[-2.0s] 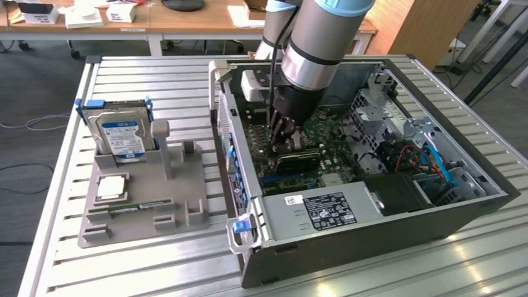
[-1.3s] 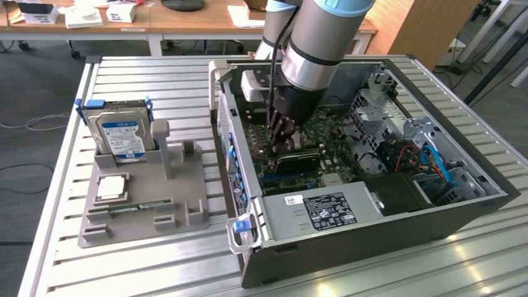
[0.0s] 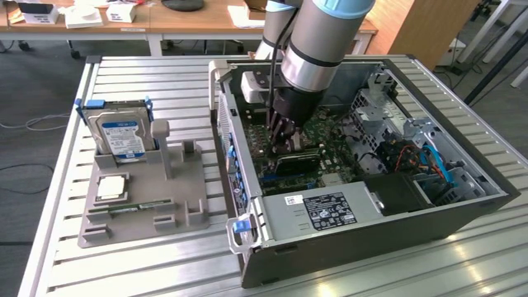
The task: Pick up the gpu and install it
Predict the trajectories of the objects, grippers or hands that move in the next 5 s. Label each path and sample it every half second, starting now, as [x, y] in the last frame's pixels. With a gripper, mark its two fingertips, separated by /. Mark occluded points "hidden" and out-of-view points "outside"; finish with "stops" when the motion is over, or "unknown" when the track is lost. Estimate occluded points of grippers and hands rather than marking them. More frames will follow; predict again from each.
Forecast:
black robot gripper: [270, 152]/[273, 153] [270, 152]/[273, 153] [270, 150]/[273, 151] [271, 147]/[274, 148] [271, 143]/[275, 144] [272, 140]/[276, 141] [273, 136]/[276, 137] [276, 137]/[279, 138] [278, 138]/[282, 139] [281, 140]/[285, 141] [285, 142]/[288, 143]

